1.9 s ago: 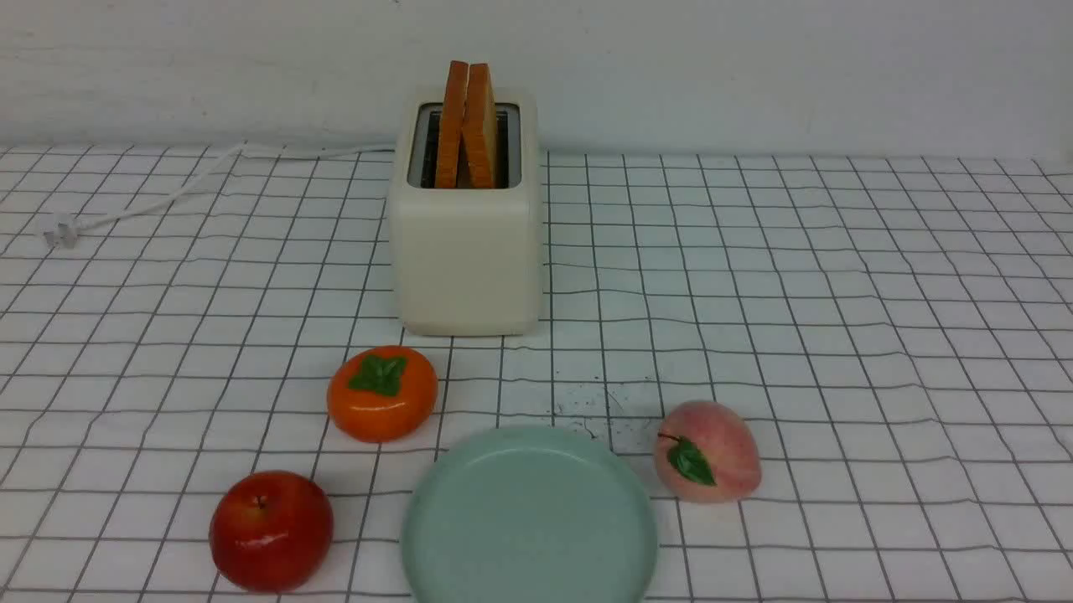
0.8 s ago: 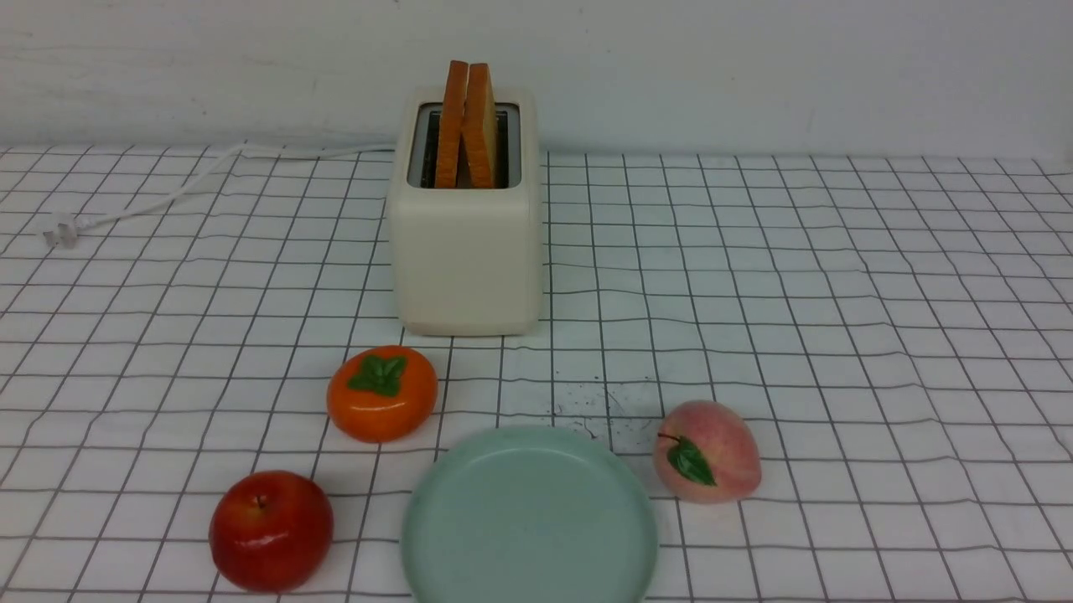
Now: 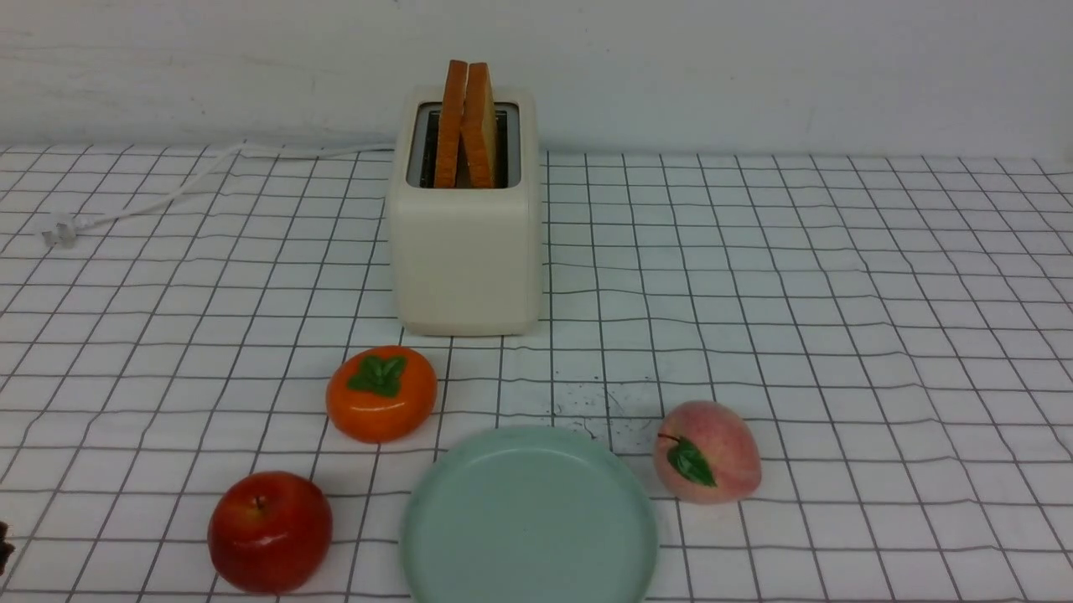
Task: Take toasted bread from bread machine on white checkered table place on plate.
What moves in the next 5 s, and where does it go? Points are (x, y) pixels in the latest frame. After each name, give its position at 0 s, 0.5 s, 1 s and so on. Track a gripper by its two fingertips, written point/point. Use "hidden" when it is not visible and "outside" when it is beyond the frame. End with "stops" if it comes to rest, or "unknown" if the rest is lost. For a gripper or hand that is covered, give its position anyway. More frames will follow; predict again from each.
toasted bread slice: (451, 136) (451, 136) (451, 136) (451, 136) (451, 136) (444, 134) (434, 133) (436, 128) (439, 122) (349, 10) (502, 358)
robot's left gripper: outside (102, 464)/(102, 464) (348, 253)/(348, 253) (361, 180)/(361, 180) (370, 190)/(370, 190) (426, 173)/(454, 173) (411, 148)/(455, 155) (422, 110)/(460, 117) (439, 106)/(452, 108) outside (512, 435)/(525, 432)

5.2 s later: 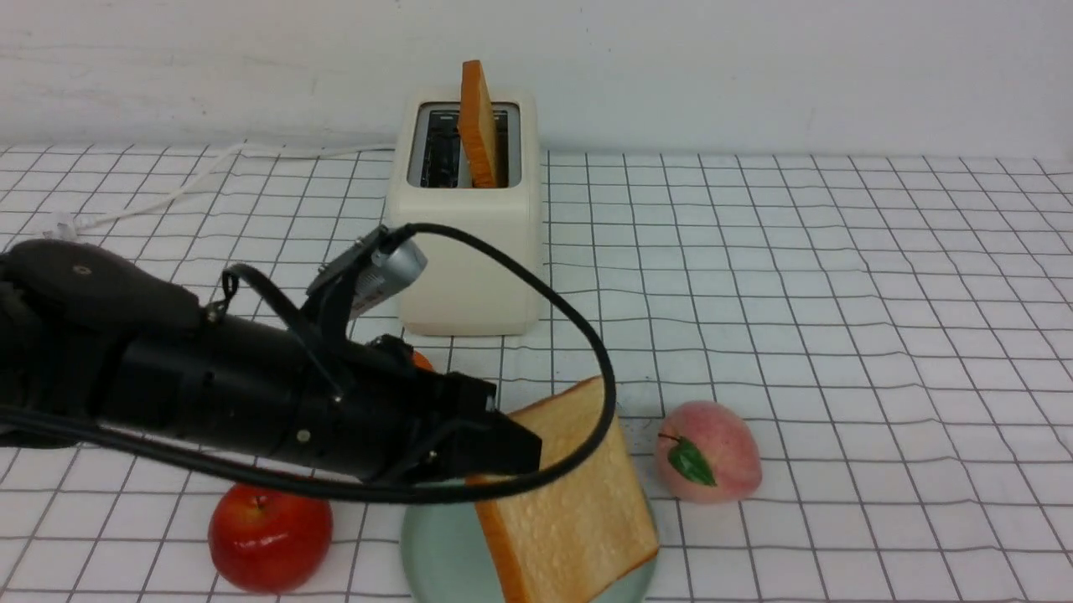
toasted bread slice: (563, 497) (521, 521) (501, 529) (493, 533) stops
toasted bread slice: (481, 136) (481, 136) (481, 136) (481, 136) (481, 136) (481, 136) (483, 134) (489, 133) (498, 28) (608, 160) (587, 452)
robot's left gripper: (521, 455)/(533, 453) (491, 494)/(513, 494) (444, 391)/(517, 400) (381, 264)/(395, 268) (8, 390)/(8, 390) outside outside outside outside outside (73, 572)/(73, 572)
robot's right gripper: outside outside outside outside (766, 357)/(766, 357) (472, 105)/(504, 100) (441, 129)/(495, 114) (483, 107)/(493, 104) outside (606, 9)/(618, 4) (556, 424)/(565, 420)

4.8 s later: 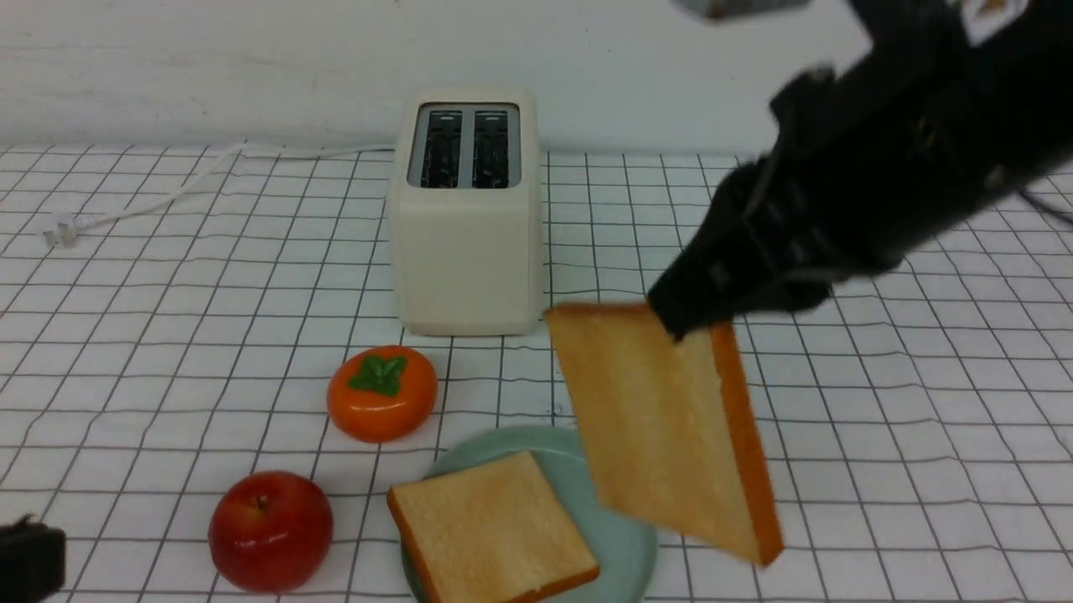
toasted bread slice: (664, 429) (473, 487) (495, 511) (543, 511) stops
robot's left gripper: (36, 544)/(36, 544) (74, 562)/(74, 562) (76, 564)/(76, 564) (76, 552)/(76, 552) (25, 397)/(25, 397) outside outside outside stops
robot's right gripper: (656, 304)/(666, 299) (512, 394)/(519, 394) (537, 422)/(547, 424) (637, 410)/(678, 416) (954, 422)/(957, 421) outside outside outside outside outside outside

